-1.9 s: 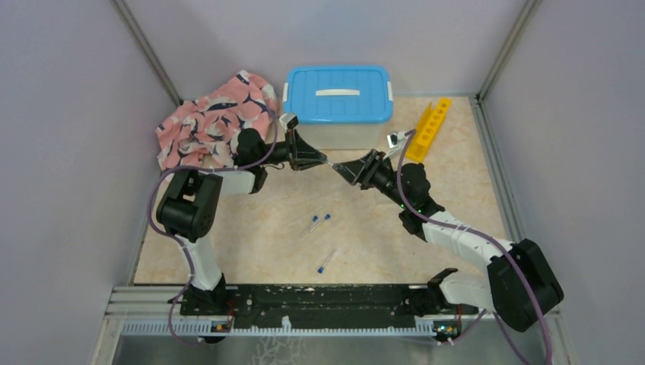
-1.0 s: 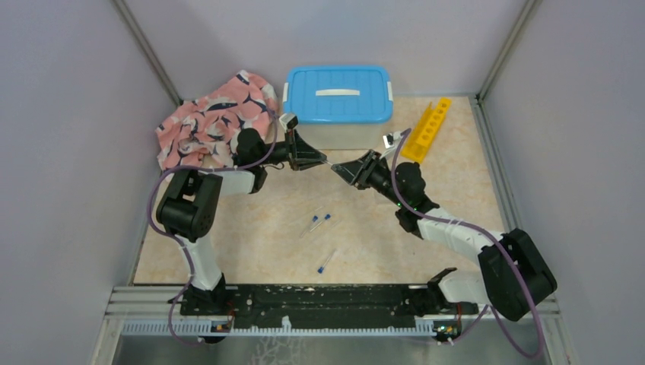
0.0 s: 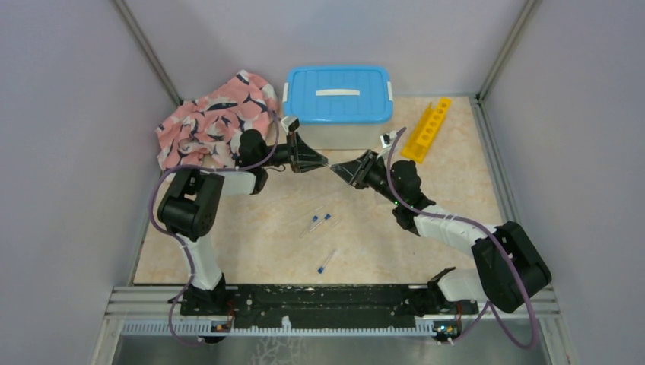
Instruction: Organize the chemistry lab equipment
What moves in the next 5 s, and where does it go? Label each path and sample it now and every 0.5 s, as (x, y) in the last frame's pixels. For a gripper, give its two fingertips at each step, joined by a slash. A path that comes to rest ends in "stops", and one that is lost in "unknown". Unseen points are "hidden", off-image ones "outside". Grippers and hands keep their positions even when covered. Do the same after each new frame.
blue-capped test tube: (329, 164) (330, 164) (338, 154) hidden hidden hidden (385, 171) stops
robot's left gripper: (328, 162)/(328, 161) (328, 166)/(328, 159) (308, 155)/(311, 148) (289, 155)/(298, 149) (284, 153)/(293, 149) (284, 155)/(294, 150) (285, 155)/(294, 151) (286, 155)/(295, 151) stops
robot's right gripper: (333, 165)/(335, 166) (334, 164)/(336, 165) (351, 149)/(354, 149) (379, 148)/(383, 147) (385, 158)/(389, 157) (386, 160)/(390, 159) (386, 170)/(389, 169) (386, 169)/(390, 168) (387, 172)/(391, 171) (386, 176)/(389, 175) (379, 172)/(393, 170)

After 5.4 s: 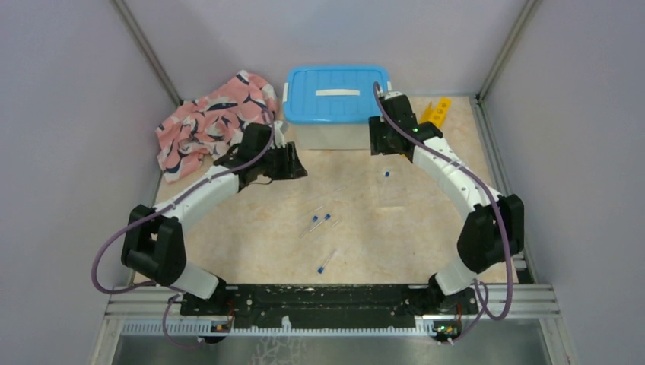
blue-capped test tube: (308, 226) (308, 226) (308, 226) (308, 226) (308, 226) (308, 227) (307, 227) hidden (329, 183) (336, 186) (339, 186)
robot's left gripper: (296, 174)/(307, 174) (300, 203)/(306, 204) (305, 215)/(310, 217) (307, 221)/(311, 222) (307, 223)/(311, 224) (307, 224)/(310, 225) (306, 221)/(307, 222) (316, 185)/(318, 186) (333, 185)/(334, 186) (337, 188)/(339, 189) (340, 187)/(341, 189)
robot's right gripper: (374, 149)/(390, 147) (362, 155)/(378, 153) (360, 156)/(375, 153) (359, 155)/(375, 153) (359, 154)/(375, 152) (359, 157)/(374, 155) (357, 155)/(372, 153) (352, 159)/(365, 157) (344, 171)/(356, 169) (340, 179)/(352, 177) (340, 183)/(351, 180)

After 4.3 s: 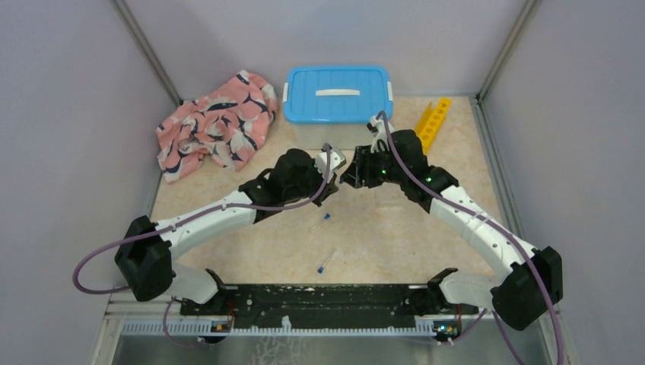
robot's left gripper: (337, 187)/(338, 189) (339, 186)/(340, 188) (341, 189)/(342, 190) (340, 189)/(341, 191) (334, 178)/(342, 193) (318, 170)/(335, 186) (318, 192)/(335, 205) (319, 211)/(333, 223) (318, 217)/(330, 227) stops
robot's right gripper: (341, 177)/(353, 174) (341, 183)/(352, 180) (339, 184)/(348, 182) (340, 185)/(342, 184) (342, 183)/(344, 182) (351, 165)/(354, 164) (382, 153)/(386, 153) (398, 157)/(402, 156) (400, 169)/(404, 169) stops

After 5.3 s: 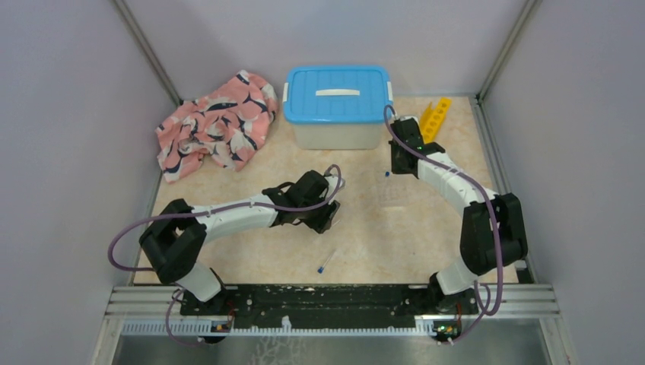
robot's left gripper: (319, 218)/(330, 227) (318, 217)/(330, 226) (318, 219)/(329, 228) (316, 219)/(327, 228) (317, 219)/(327, 227) (320, 222)/(323, 224) (321, 222)/(323, 223) (321, 209)/(323, 210) (325, 184)/(326, 186) (336, 188)/(337, 189) (340, 187)/(341, 189)
robot's right gripper: (400, 168)/(403, 168) (399, 170)/(402, 170) (399, 172)/(402, 172) (398, 173)/(402, 173) (398, 174)/(402, 173) (395, 175)/(403, 174) (394, 170)/(406, 170) (397, 158)/(410, 159) (367, 163)/(378, 162) (351, 176)/(360, 174) (344, 180)/(353, 179)

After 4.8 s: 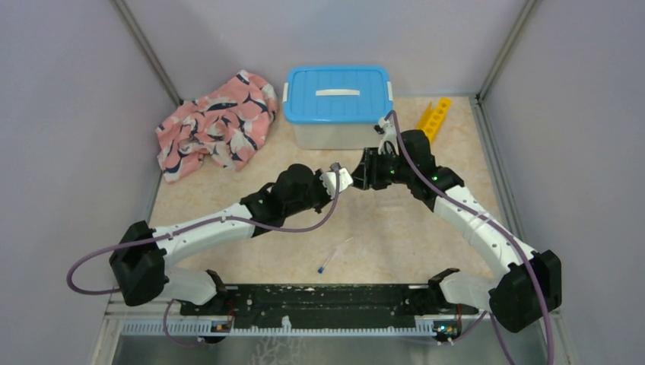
robot's left gripper: (338, 188)/(339, 190) (341, 186)/(342, 187) (344, 186)/(344, 188) (343, 185)/(344, 187) (327, 170)/(341, 187) (321, 174)/(337, 189) (326, 205)/(337, 219) (326, 230)/(336, 243) (324, 235)/(333, 248) (322, 239)/(332, 251) (320, 242)/(330, 255)
robot's right gripper: (346, 181)/(355, 180) (344, 182)/(352, 181) (342, 182)/(348, 181) (344, 182)/(345, 182) (348, 179)/(349, 179) (363, 171)/(365, 171) (382, 174)/(385, 174) (390, 179)/(393, 179) (390, 181)/(393, 181) stops

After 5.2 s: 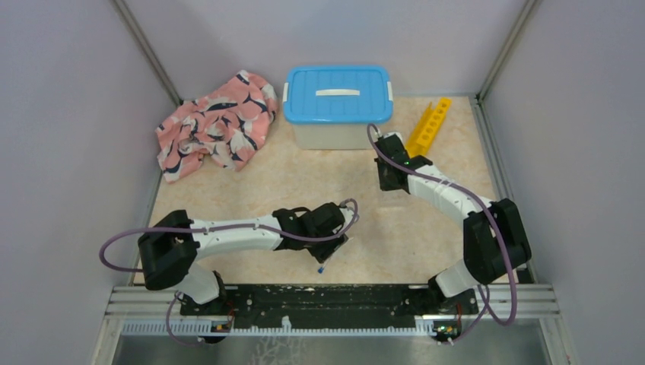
blue-capped test tube: (328, 260) (328, 260) (328, 260) hidden hidden hidden (330, 259) (332, 256) (334, 243) (323, 199) (312, 159)
robot's left gripper: (320, 243)/(330, 255) (320, 246)/(330, 258) (319, 251)/(327, 262) (323, 260)/(327, 266) (325, 263)/(328, 266) (330, 260)/(333, 265) (335, 256)/(339, 262) (339, 257)/(339, 258) (346, 243)/(346, 244) (334, 206)/(335, 206) (310, 144)/(311, 144)
robot's right gripper: (387, 185)/(390, 184) (387, 186)/(389, 186) (383, 187)/(391, 186) (382, 187)/(392, 185) (382, 186)/(392, 185) (381, 186)/(391, 184) (381, 187)/(391, 186) (381, 187)/(391, 186) (382, 183)/(392, 181) (383, 173)/(394, 172) (372, 160)/(383, 158)

